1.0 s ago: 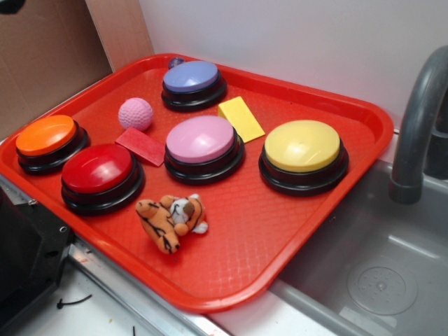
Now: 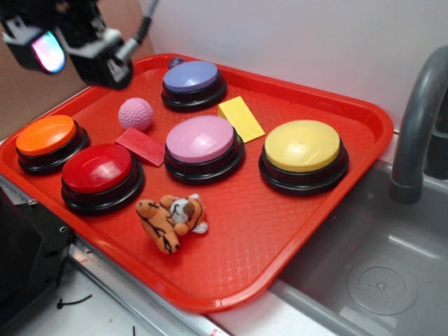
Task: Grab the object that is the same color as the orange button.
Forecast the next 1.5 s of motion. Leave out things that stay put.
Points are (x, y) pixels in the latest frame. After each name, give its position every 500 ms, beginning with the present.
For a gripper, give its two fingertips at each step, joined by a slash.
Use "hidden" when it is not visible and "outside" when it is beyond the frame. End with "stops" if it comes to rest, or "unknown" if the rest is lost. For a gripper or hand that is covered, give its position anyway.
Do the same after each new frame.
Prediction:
robot's right gripper: (58, 67)/(110, 77) (120, 137)/(175, 148) (161, 192)/(214, 209) (173, 221)/(222, 242)

